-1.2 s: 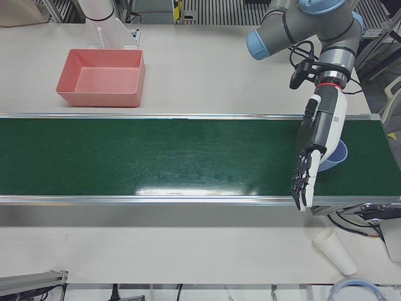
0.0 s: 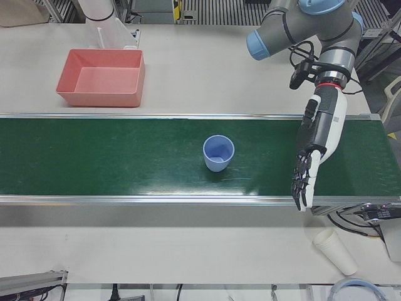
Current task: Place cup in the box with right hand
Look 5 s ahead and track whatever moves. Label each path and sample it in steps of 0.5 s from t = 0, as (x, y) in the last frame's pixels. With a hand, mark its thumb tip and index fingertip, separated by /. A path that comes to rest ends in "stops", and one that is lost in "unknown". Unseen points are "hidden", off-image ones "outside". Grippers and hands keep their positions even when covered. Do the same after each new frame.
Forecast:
blue plastic cup: (219, 153) (170, 153) (122, 153) (75, 153) (34, 154) (1, 156) hidden hidden hidden hidden (30, 40)

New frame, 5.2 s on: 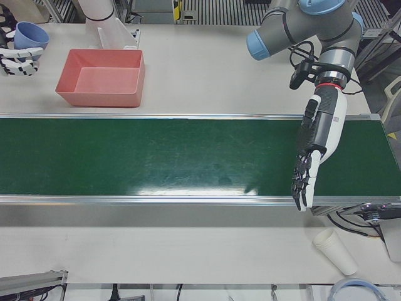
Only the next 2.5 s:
blue plastic cup: (30, 40) (50, 39) (72, 49) (93, 77) (91, 73) (90, 70)
left robot hand: (18, 32)/(43, 51) (40, 29)/(64, 50) (58, 22)/(79, 50) (66, 11)/(80, 50) outside outside

